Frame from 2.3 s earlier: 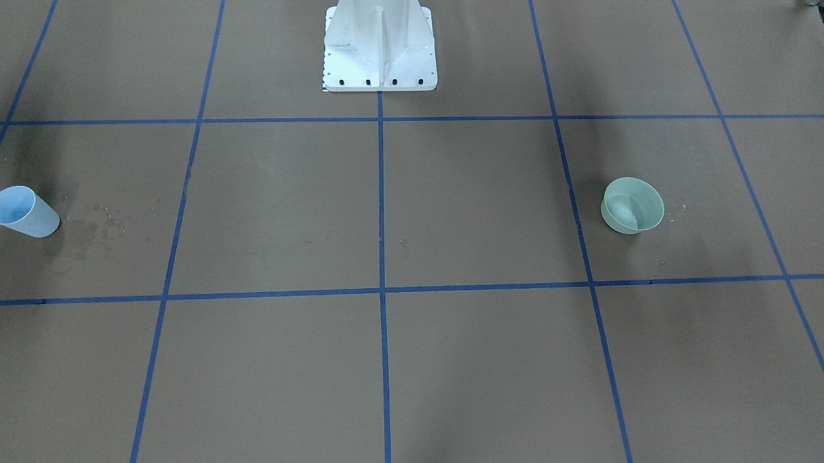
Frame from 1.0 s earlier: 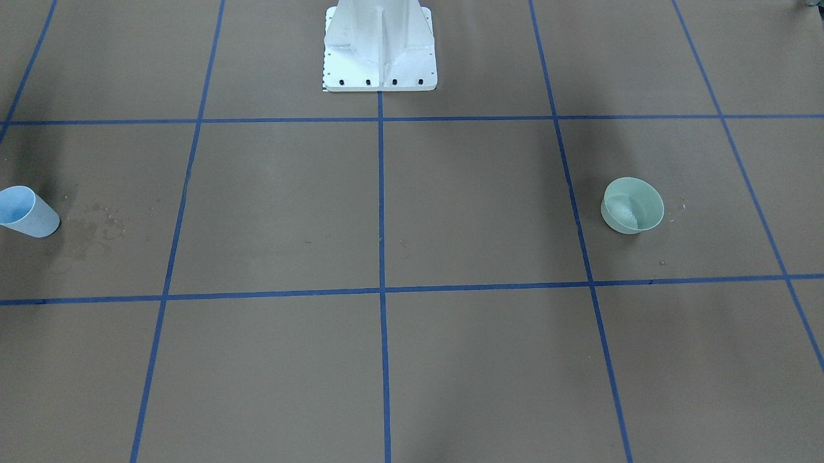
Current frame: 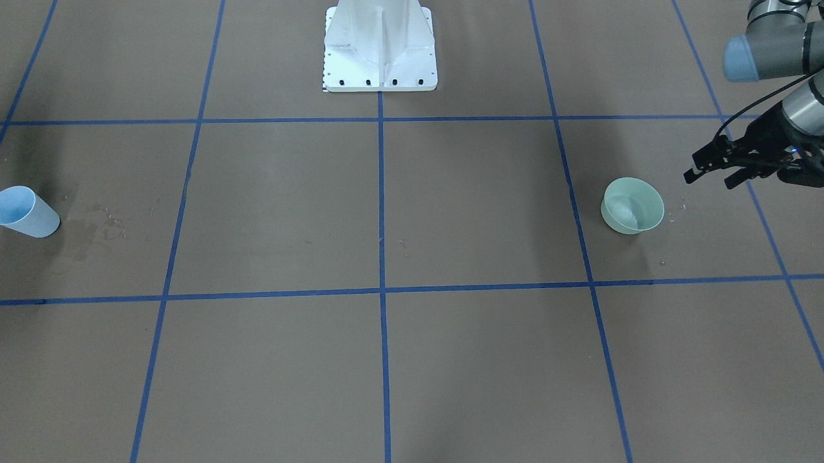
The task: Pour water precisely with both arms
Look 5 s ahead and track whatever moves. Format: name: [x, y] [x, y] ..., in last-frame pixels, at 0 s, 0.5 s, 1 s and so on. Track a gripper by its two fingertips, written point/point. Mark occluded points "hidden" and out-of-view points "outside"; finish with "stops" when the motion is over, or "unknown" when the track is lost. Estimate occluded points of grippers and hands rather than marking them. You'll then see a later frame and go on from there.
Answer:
pale green bowl: [632, 206] [632, 206] [632, 206] [630, 206] [614, 206] [561, 208] [504, 216] [444, 231] [384, 246] [377, 251] [379, 252]
robot's left gripper: [724, 185]/[686, 180] [686, 189]/[649, 186] [675, 206]/[637, 204] [660, 209]/[643, 208] [642, 201]/[641, 200] [608, 198]/[608, 197] [482, 216]/[481, 216] [406, 223]/[405, 223] [401, 239]/[400, 239] [406, 240]/[405, 240] [424, 237]/[397, 244]

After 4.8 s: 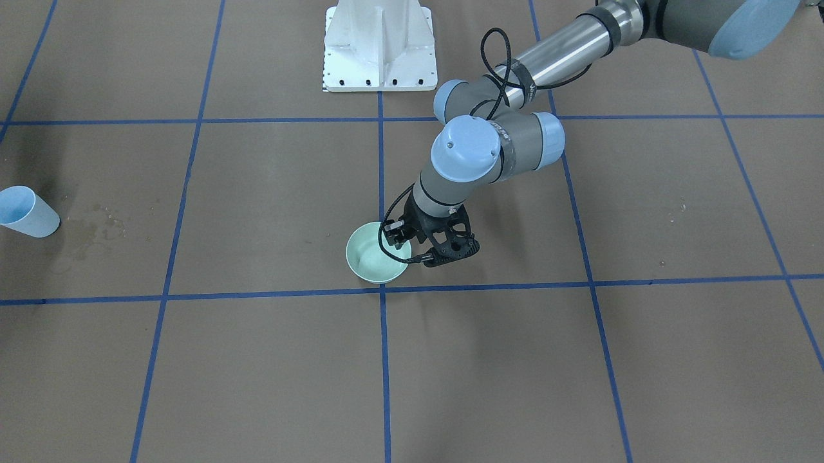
robot's left gripper: [415, 239]/[401, 242] [426, 231]/[387, 239] [435, 212]/[388, 221] [441, 207]/[394, 217] [452, 213]/[406, 225] stops
robot's right gripper: outside outside outside outside outside outside [17, 172]/outside [35, 178]/outside [52, 191]/[10, 166] [59, 198]/[20, 173] [57, 213]/[19, 187]

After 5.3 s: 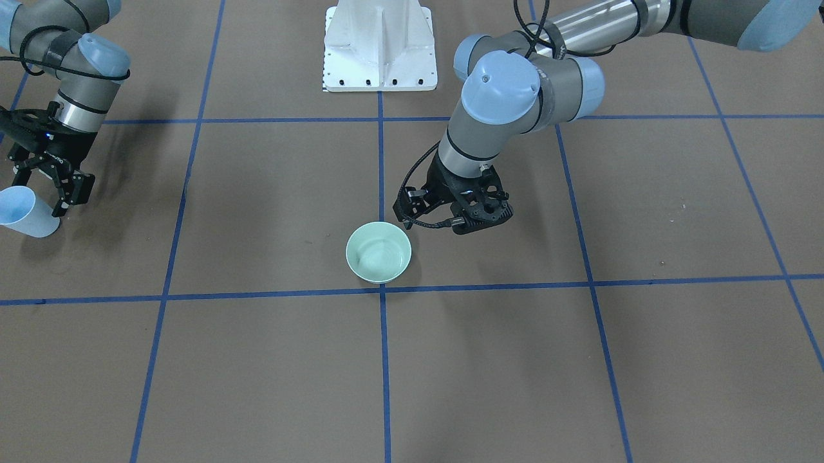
light blue cup: [27, 212] [27, 212] [27, 212] [27, 212] [27, 212] [25, 212] [24, 211] [22, 211] [21, 212] [16, 217] [10, 222]
robot's left gripper: [452, 212]/[408, 223] [449, 210]/[405, 220] [445, 208]/[401, 217] [443, 207]/[399, 216] [441, 205]/[398, 214] stops
robot's right gripper: [56, 216]/[19, 190] [53, 219]/[15, 193] [50, 221]/[13, 195] [56, 225]/[19, 200] [50, 228]/[13, 201] [43, 230]/[6, 202] [40, 231]/[3, 203] [39, 231]/[2, 204] [35, 232]/[7, 212] [22, 237]/outside [15, 237]/outside

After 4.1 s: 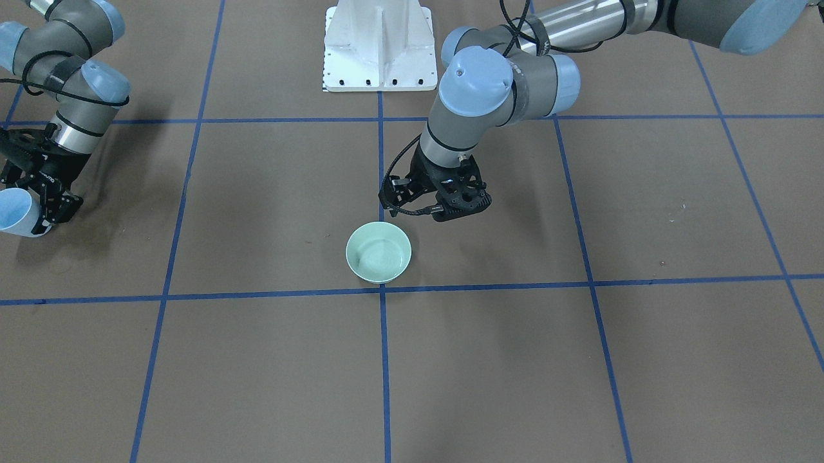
light blue cup: [21, 212] [15, 218] [9, 223] [91, 225] [193, 227] [274, 221] [305, 215] [328, 210] [338, 212] [347, 215] [355, 217]
robot's left gripper: [438, 201]/[394, 211] [437, 201]/[394, 210] [440, 202]/[395, 211] [475, 214]/[429, 218] [508, 226]/[460, 228] [541, 236]/[493, 237] [567, 243]/[519, 243] [598, 250]/[547, 247] [620, 246]/[569, 242] [626, 240]/[575, 235] [627, 240]/[576, 235]
robot's right gripper: [35, 233]/[7, 213] [17, 237]/outside [21, 236]/outside [97, 230]/[45, 234] [223, 227]/[179, 244] [308, 210]/[271, 234] [348, 206]/[318, 230] [345, 194]/[317, 217] [343, 190]/[317, 212] [356, 196]/[330, 218] [358, 194]/[333, 215]

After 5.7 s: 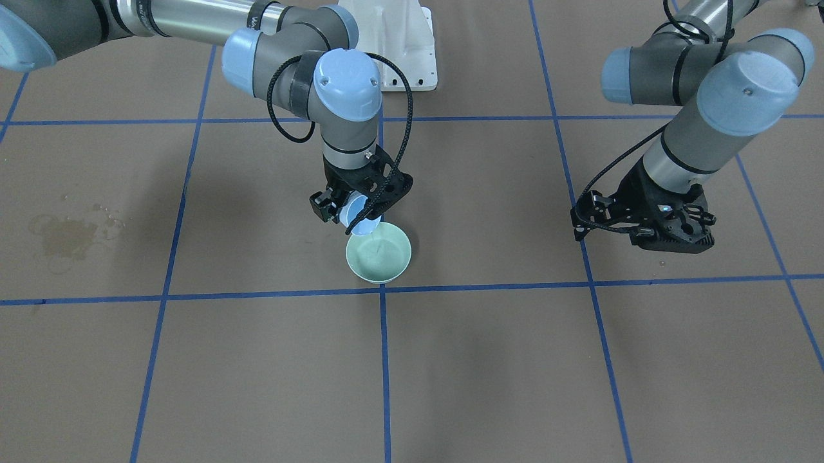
light blue cup: [359, 213] [362, 216] [363, 218] [364, 221] [365, 223] [349, 220] [324, 214] [224, 231] [132, 245] [108, 226] [84, 206]
robot's right gripper: [361, 190]/[336, 211] [361, 190]/[336, 210] [361, 192]/[336, 212] [356, 191]/[331, 211] [362, 195]/[336, 216] [365, 196]/[337, 216] [337, 197]/[302, 213] [269, 221]/[226, 229] [157, 254]/[113, 247] [20, 241]/outside [49, 227]/[18, 208]

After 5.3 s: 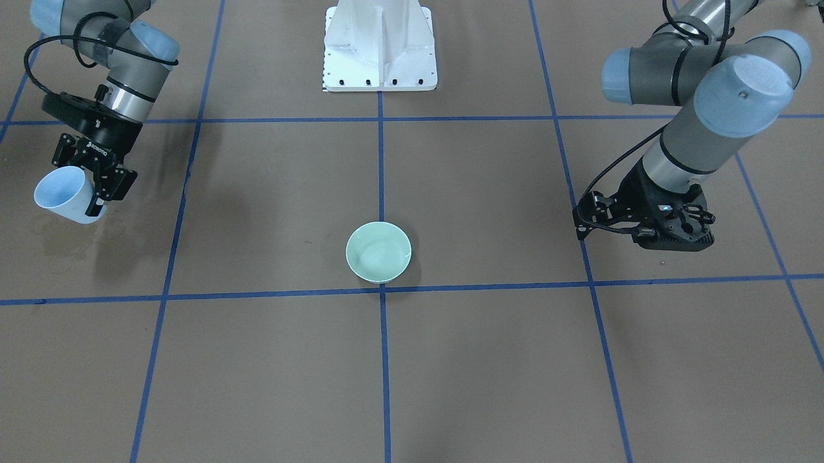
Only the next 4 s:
light blue cup: [70, 194] [91, 193] [113, 192] [123, 192] stops
robot's right gripper: [91, 214]/[62, 196] [131, 205]/[104, 190] [141, 209]/[114, 193] [139, 209]/[111, 194] [143, 209]/[106, 187] [145, 206]/[108, 185] [147, 193]/[109, 171] [156, 178]/[116, 157] [157, 144]/[110, 118]

